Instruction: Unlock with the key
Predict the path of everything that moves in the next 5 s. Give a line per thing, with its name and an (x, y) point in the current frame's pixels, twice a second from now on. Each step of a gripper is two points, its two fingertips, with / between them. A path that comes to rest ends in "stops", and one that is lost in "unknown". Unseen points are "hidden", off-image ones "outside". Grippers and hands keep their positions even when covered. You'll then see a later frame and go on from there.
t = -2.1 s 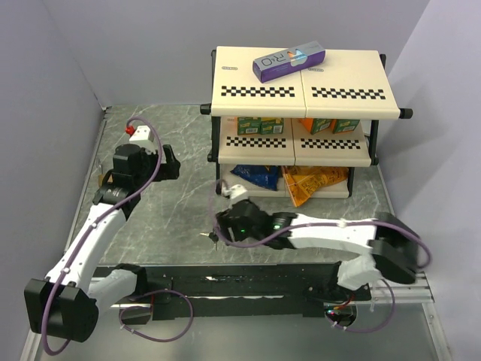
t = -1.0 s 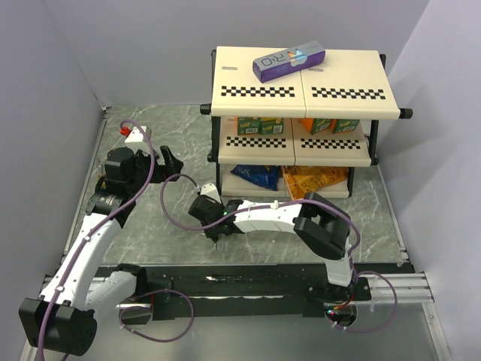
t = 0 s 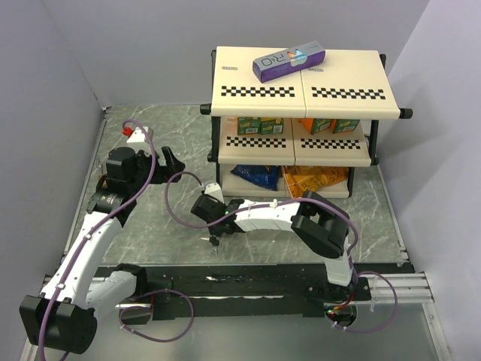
black-headed keys: (213, 241) (214, 242) (215, 242) (214, 242) (214, 242) (214, 242) (214, 242) (216, 242) (220, 242) (222, 242) (225, 242)
robot's left gripper: (159, 164)/(183, 165) (164, 166)/(188, 167) (165, 167)/(189, 167) (166, 167)/(189, 167) (166, 167)/(189, 167) (166, 167)/(189, 167) (165, 167)/(188, 167) (162, 168)/(186, 167) (163, 169)/(186, 168) (166, 172)/(189, 170) (183, 193)/(203, 189)
robot's right gripper: (216, 227)/(217, 227) (219, 230)/(226, 228) (216, 241)/(226, 238) (212, 238)/(223, 236) (208, 233)/(218, 230) (210, 235)/(220, 231) (210, 233)/(216, 231) (216, 232)/(221, 230) (216, 235)/(226, 230) (219, 234)/(221, 233) (222, 234)/(222, 234)

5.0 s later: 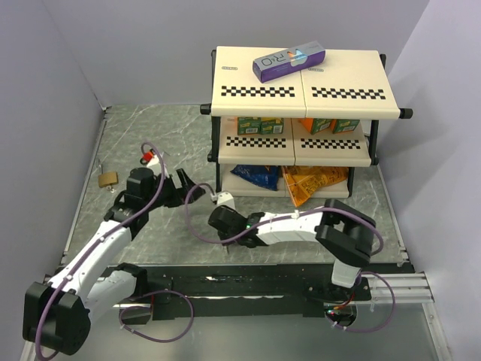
black-headed keys: (225, 242) (232, 239) (232, 233) hidden hidden hidden hidden (231, 220) (229, 218) stops
robot's left gripper: (185, 194)/(204, 191) (204, 212)/(221, 207) (215, 217)/(230, 210) (228, 225)/(240, 217) (234, 225)/(242, 219) (238, 226)/(239, 224) (236, 221)/(237, 220) (230, 212)/(230, 212) stops
robot's right gripper: (224, 234)/(224, 234) (232, 234)/(232, 234) (233, 231)/(233, 231) (234, 228)/(234, 228) (235, 229)/(235, 229) (237, 229)/(237, 229) (234, 231)/(239, 229) (235, 226)/(246, 221) (224, 231)/(234, 222) (218, 228)/(227, 219) (220, 226)/(224, 223)

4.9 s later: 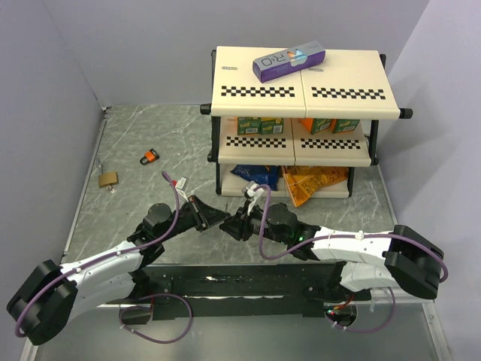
black-headed keys: (227, 217) hidden hidden hidden (225, 229) (223, 229) (224, 234) (223, 234) (222, 232) (228, 225) (245, 226)
robot's left gripper: (229, 214)/(230, 214) (227, 218)/(232, 215) (232, 224)/(237, 220) (236, 225)/(237, 224) (231, 215)/(231, 215) (226, 213)/(226, 212) (226, 214)/(226, 214) (226, 213)/(226, 213) (226, 212)/(226, 212) (200, 198)/(213, 195) (159, 193)/(174, 176)
robot's right gripper: (220, 226)/(223, 222) (220, 232)/(223, 228) (221, 238)/(224, 233) (221, 240)/(224, 235) (225, 236)/(227, 232) (223, 239)/(231, 229) (223, 226)/(229, 221) (217, 228)/(220, 225) (217, 226)/(217, 226) (225, 221)/(225, 221) (243, 222)/(243, 222)

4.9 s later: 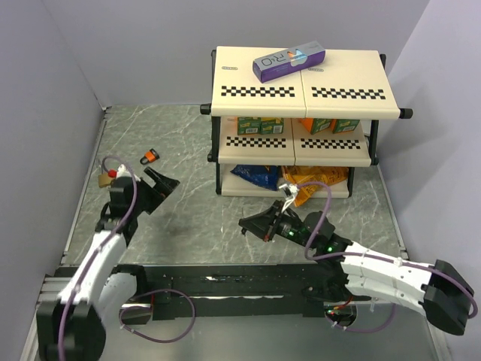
black-headed keys: (243, 226) (257, 226) (259, 226) (258, 227) (257, 228) (258, 227) (258, 227) (251, 223) (244, 219) hidden hidden
robot's left gripper: (163, 197)/(177, 181) (149, 166)/(165, 150) (145, 170)/(162, 155) (138, 160)/(155, 145) (140, 155)/(155, 141) (145, 159)/(161, 144) (151, 148)/(166, 134) (154, 154)/(175, 146) (152, 144)/(175, 134) (188, 182)/(206, 174) (210, 208)/(227, 202)
robot's right gripper: (240, 221)/(240, 221) (253, 222)/(253, 222) (258, 223)/(258, 223) (255, 224)/(255, 224) (254, 225)/(254, 225) (255, 225)/(255, 225) (256, 225)/(256, 225) (257, 225)/(257, 225) (248, 220)/(248, 220) (230, 219)/(230, 219) (226, 220)/(226, 220)

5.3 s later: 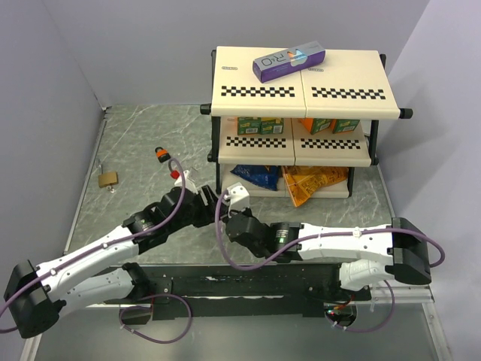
black-headed keys: hidden hidden hidden (224, 210) (226, 221) (226, 232) (225, 234) (225, 231) stops
robot's left gripper: (216, 213)/(231, 209) (227, 213)/(228, 213) (227, 211)/(227, 211) (220, 196)/(220, 196) (229, 211)/(229, 211) (228, 215)/(229, 215) (228, 215)/(228, 215) (228, 217)/(228, 217) (228, 216)/(228, 216) (228, 215)/(228, 215) (226, 209)/(229, 216)
robot's right gripper: (227, 219)/(227, 219) (228, 220)/(228, 220) (225, 222)/(240, 215) (232, 231)/(245, 218) (230, 231)/(236, 219) (225, 229)/(229, 220) (222, 225)/(223, 221) stops

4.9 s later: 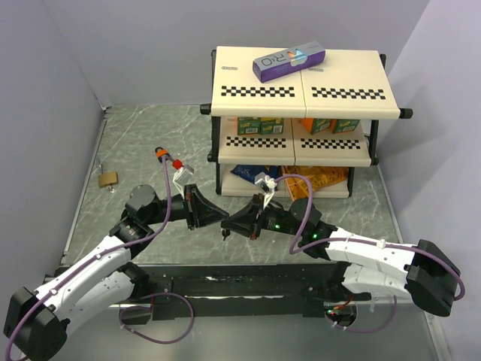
black-headed keys: (225, 232) (231, 228) (242, 225) (247, 224) (252, 224) (252, 225) (252, 226) (248, 229) (226, 241) (212, 242) (222, 236)
orange and black padlock: (162, 154) (162, 154) (162, 154) hidden hidden hidden (164, 154) (167, 160) (183, 190) (187, 197) hidden
robot's left gripper: (228, 215)/(228, 215) (214, 195)/(225, 207) (153, 183)/(177, 175) (146, 168)/(168, 160) (150, 166)/(171, 158) (155, 162)/(172, 158) (159, 156)/(171, 153) (162, 162)/(173, 159) (181, 190)/(191, 185) (183, 195)/(195, 193) (166, 197)/(179, 199)
robot's right gripper: (221, 223)/(221, 223) (227, 220)/(227, 220) (239, 217)/(239, 217) (244, 216)/(244, 216) (250, 217)/(250, 217) (250, 218)/(250, 218) (249, 219)/(249, 219) (247, 221)/(247, 221) (223, 236)/(223, 236) (209, 235)/(209, 235) (220, 229)/(220, 229)

